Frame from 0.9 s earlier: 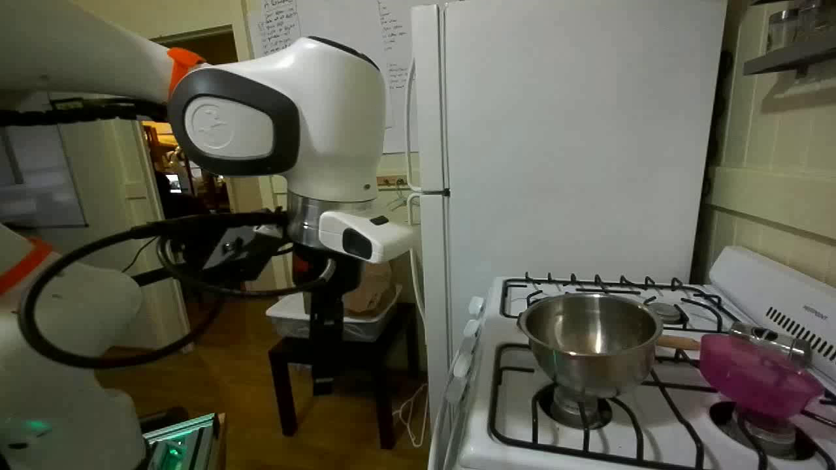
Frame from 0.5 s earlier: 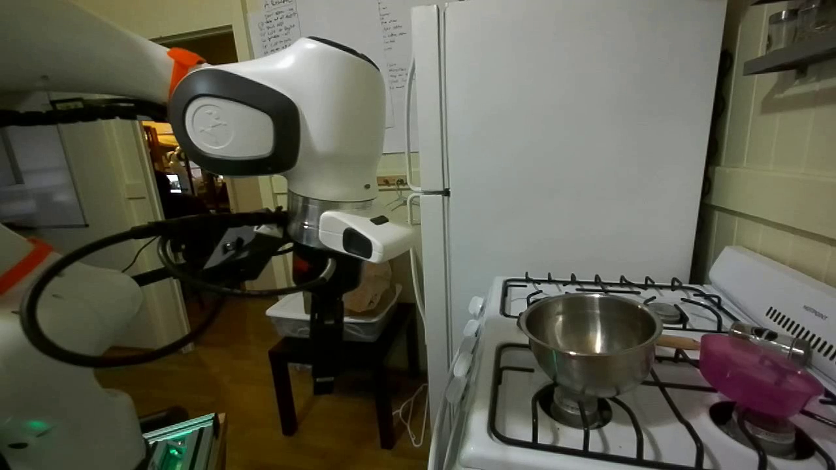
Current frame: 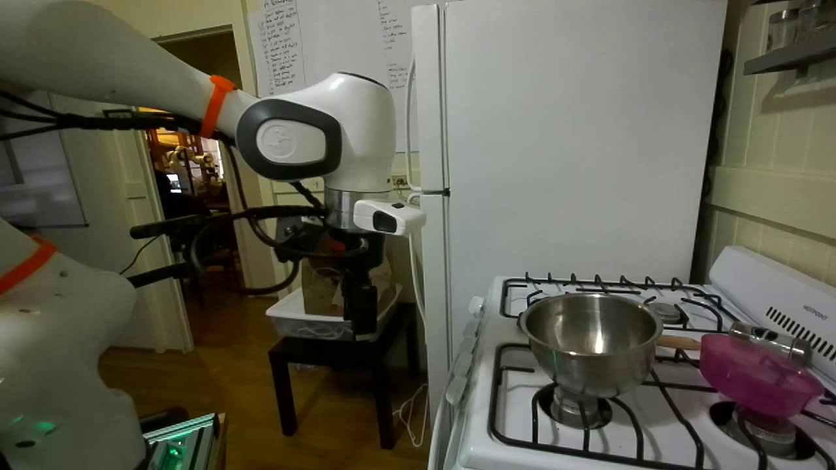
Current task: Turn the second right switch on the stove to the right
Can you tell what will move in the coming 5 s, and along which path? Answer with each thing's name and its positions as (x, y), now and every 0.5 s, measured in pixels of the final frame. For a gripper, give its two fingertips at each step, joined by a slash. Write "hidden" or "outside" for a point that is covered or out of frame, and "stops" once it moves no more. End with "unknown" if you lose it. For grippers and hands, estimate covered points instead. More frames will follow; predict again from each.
gripper: (360, 354)/(350, 323) (382, 344)/(370, 319) (399, 337)/(384, 315) (429, 340)/(417, 327) (448, 345)/(441, 335) (457, 351)/(452, 343) (463, 359)/(459, 351) (463, 365)/(461, 358) (461, 362)/(461, 359) (461, 363)/(462, 359) (462, 359)/(469, 341)

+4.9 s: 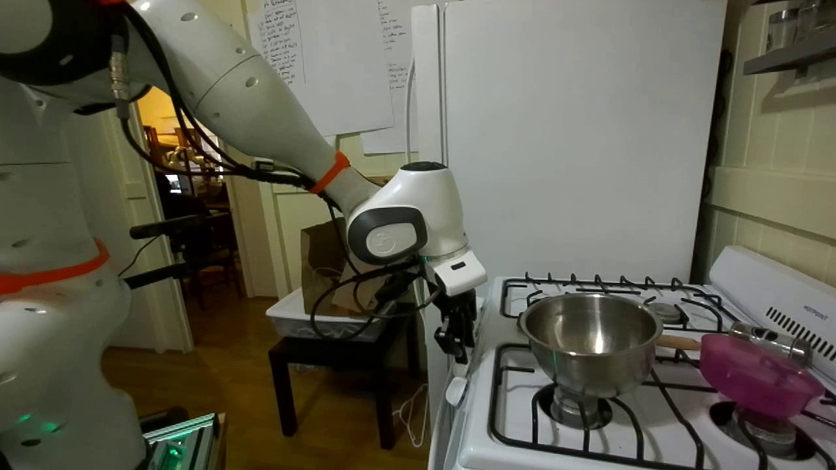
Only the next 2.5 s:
gripper: (462, 362)/(468, 348) (428, 314)/(438, 287) (382, 279)/(390, 262) (379, 259)/(383, 253) (376, 252)/(381, 247) (376, 252)/(381, 247)

